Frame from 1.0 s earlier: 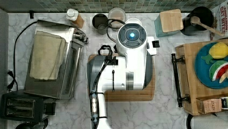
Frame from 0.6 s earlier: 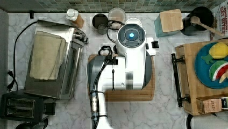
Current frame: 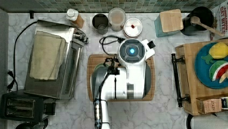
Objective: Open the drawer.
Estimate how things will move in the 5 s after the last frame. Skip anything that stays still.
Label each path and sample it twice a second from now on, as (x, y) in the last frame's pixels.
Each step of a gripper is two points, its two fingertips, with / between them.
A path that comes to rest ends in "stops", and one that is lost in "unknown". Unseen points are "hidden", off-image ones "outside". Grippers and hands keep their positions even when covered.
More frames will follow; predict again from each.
wooden drawer with black handle: (199, 78) (199, 78) (199, 78) (199, 78) (199, 78) (199, 78) (199, 78) (199, 78) (198, 78) (195, 79) (186, 80)
gripper: (140, 66)/(123, 62) (155, 68)/(138, 70) (177, 69)/(159, 72) (178, 70)/(161, 74) (176, 72)/(160, 75) (182, 78)/(166, 80) (183, 79)/(167, 80) (184, 74)/(168, 75) (179, 78)/(164, 80) (177, 80)/(163, 81) (168, 81)/(154, 82)

